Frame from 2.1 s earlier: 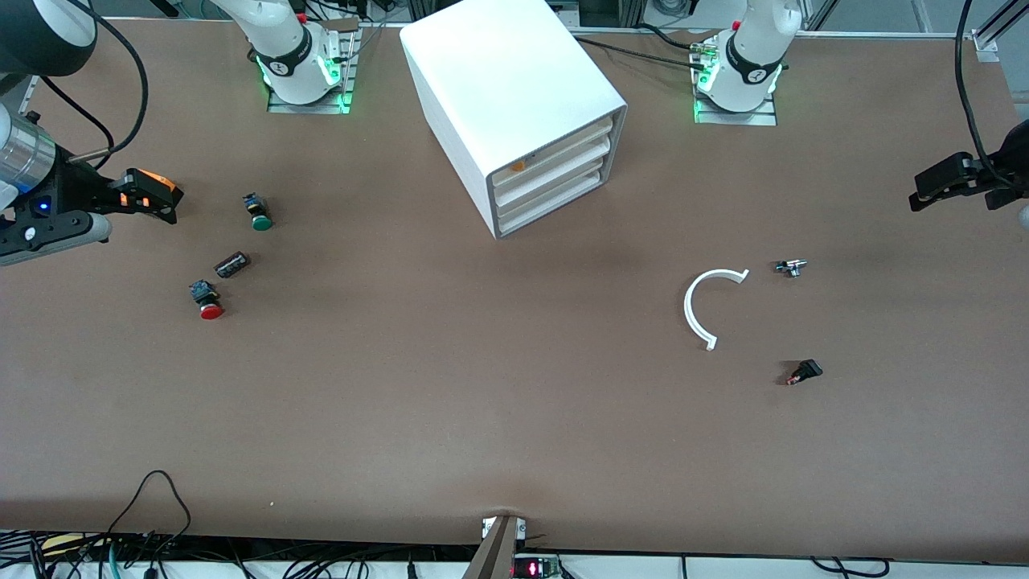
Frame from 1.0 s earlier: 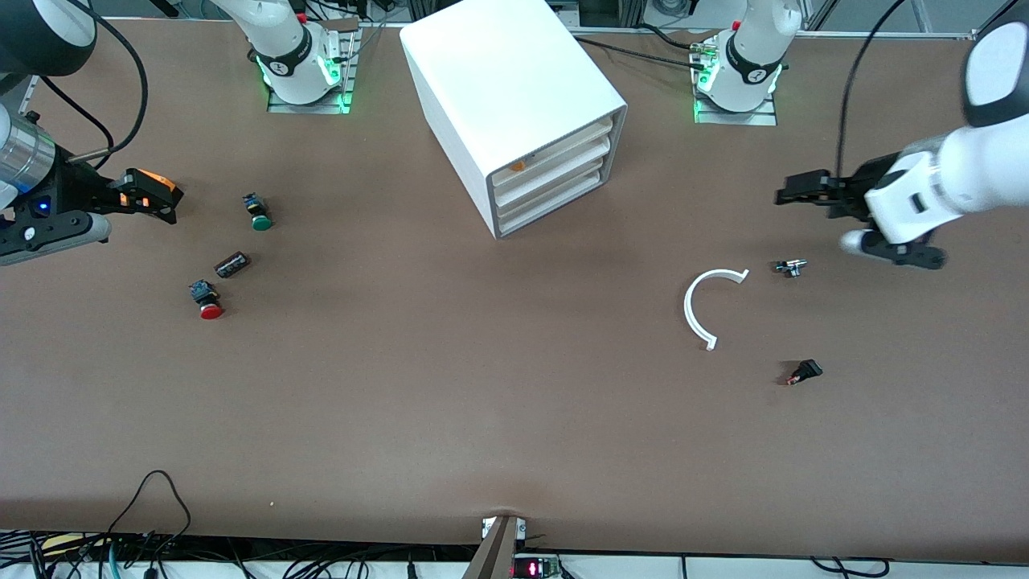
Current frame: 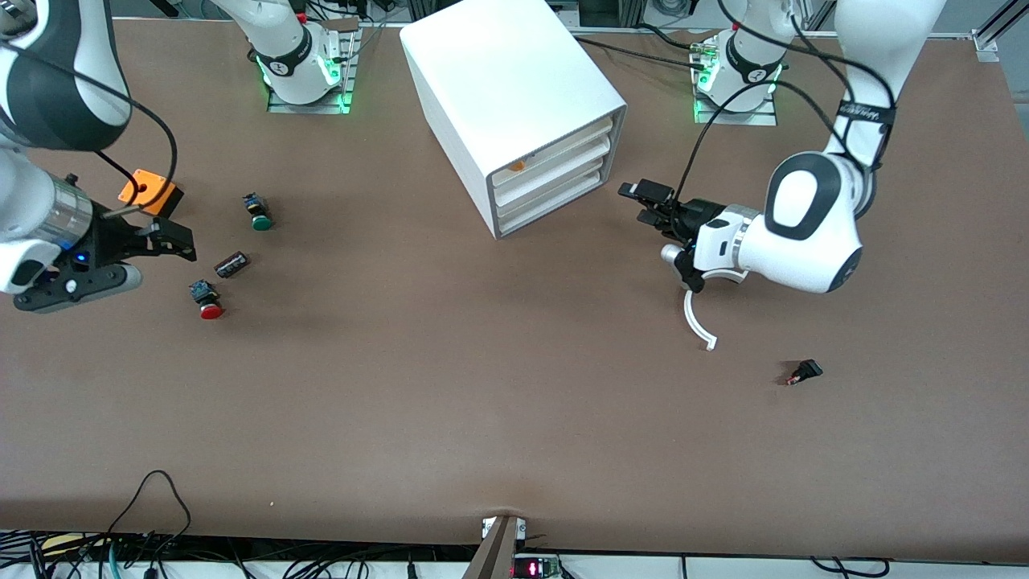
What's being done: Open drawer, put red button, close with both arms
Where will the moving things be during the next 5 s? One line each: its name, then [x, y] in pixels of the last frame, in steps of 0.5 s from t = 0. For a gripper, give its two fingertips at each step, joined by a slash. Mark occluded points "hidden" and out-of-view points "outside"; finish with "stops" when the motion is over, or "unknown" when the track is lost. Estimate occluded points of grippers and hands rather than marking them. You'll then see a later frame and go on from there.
red push button: [206, 299] [206, 299] [206, 299] [206, 299] [206, 299] [204, 300] [199, 304] [211, 308] [305, 282] [449, 238] [558, 208]
white drawer: [529, 143] [529, 143] [530, 144] [532, 147] [535, 151] [553, 173] [564, 187] stops
robot's left gripper: [621, 189]/[638, 214] [584, 180]/[588, 203] [544, 156]/[546, 173] [542, 163]/[542, 167] [547, 171]/[547, 173] [567, 199]/[567, 201] [580, 214]/[581, 218] [611, 215]/[621, 225] [720, 238]/[739, 251] [778, 261]/[813, 276] [801, 281]/[844, 295]
robot's right gripper: [134, 273]/[192, 257] [164, 292]/[215, 272] [183, 309]/[228, 289] [183, 306]/[225, 288] [185, 312]/[223, 294] [197, 308]/[215, 299] [190, 309]/[208, 300] [206, 312]/[225, 302] [296, 284]/[318, 277] [456, 233]/[479, 232] [549, 218]/[571, 220]

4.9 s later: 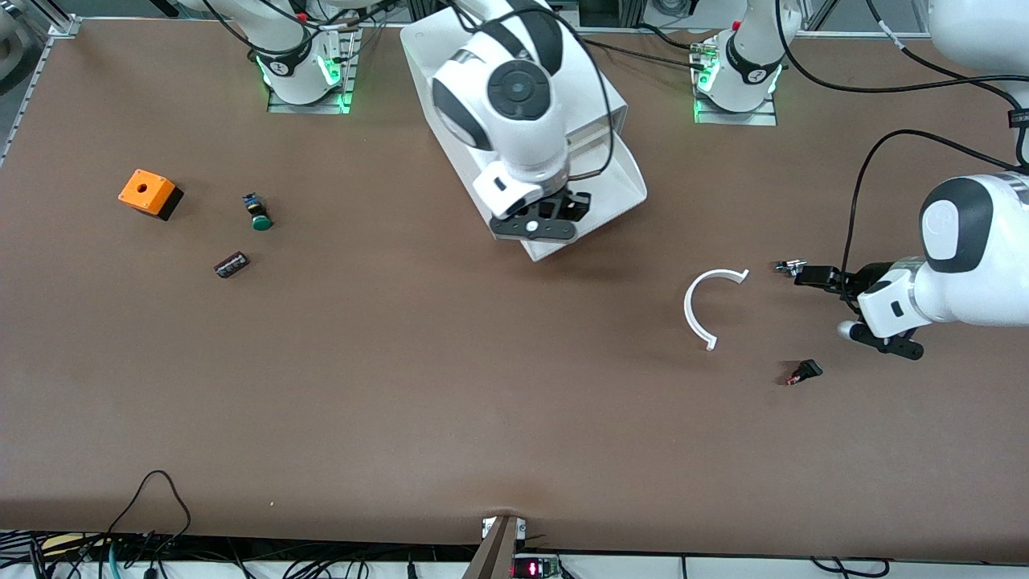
red push button: [556, 209] [572, 198] [565, 209] [564, 209] [564, 209] [554, 195] [543, 180] [534, 167] stops
white drawer: [564, 187] [564, 187] [564, 187] [564, 187] [564, 187] [553, 173] [542, 158] [532, 146] stops
robot's left gripper: [799, 280]/[841, 294] [794, 282]/[838, 293] [738, 287]/[784, 279] [687, 295]/[731, 277] [632, 285]/[672, 262] [588, 261]/[624, 240] [554, 227]/[589, 206] [544, 209]/[579, 188] [545, 210]/[581, 189] [539, 208]/[576, 190] [535, 205]/[573, 188]
robot's right gripper: [544, 220]/[566, 222] [561, 205]/[582, 209] [556, 207]/[577, 212] [516, 217]/[564, 230] [401, 249]/[459, 253] [273, 269]/[333, 259] [165, 242]/[225, 222] [137, 225]/[197, 201] [137, 226]/[196, 202] [130, 223]/[190, 199] [118, 197]/[180, 177]

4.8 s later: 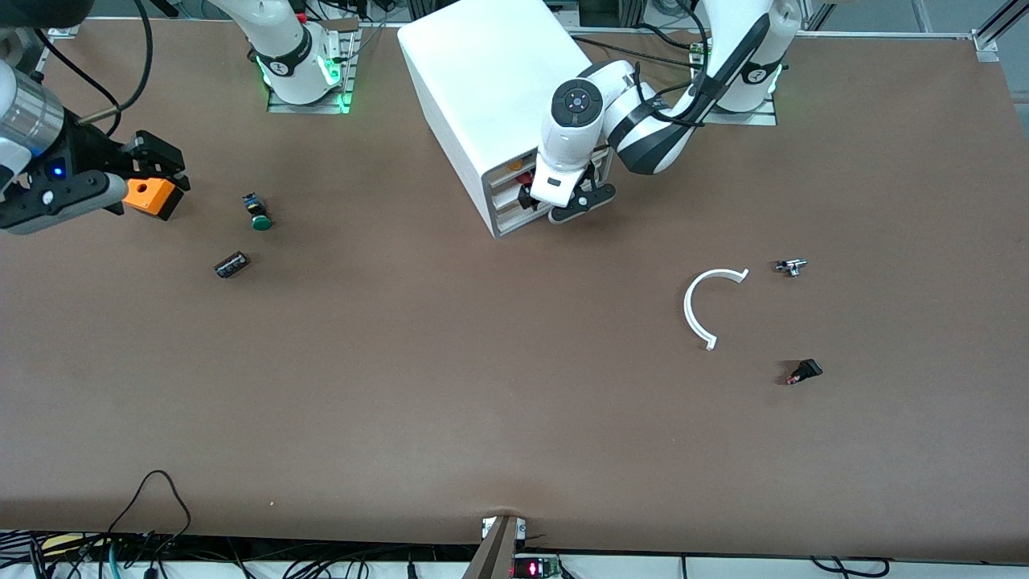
robot's left gripper: [534, 206]/[571, 188] [549, 211]/[588, 193] [594, 250]/[636, 232] [661, 278]/[707, 266] [712, 280]/[761, 272] [784, 266]/[837, 259] [827, 240]/[884, 231] [850, 222]/[909, 214] [859, 216]/[918, 209] [865, 209]/[926, 205] [863, 208]/[925, 205]
robot's right gripper: [123, 208]/[184, 186] [117, 193]/[180, 176] [117, 195]/[180, 178] [125, 207]/[188, 191] [128, 215]/[192, 203] [126, 217]/[190, 205] [125, 221]/[189, 210] stops

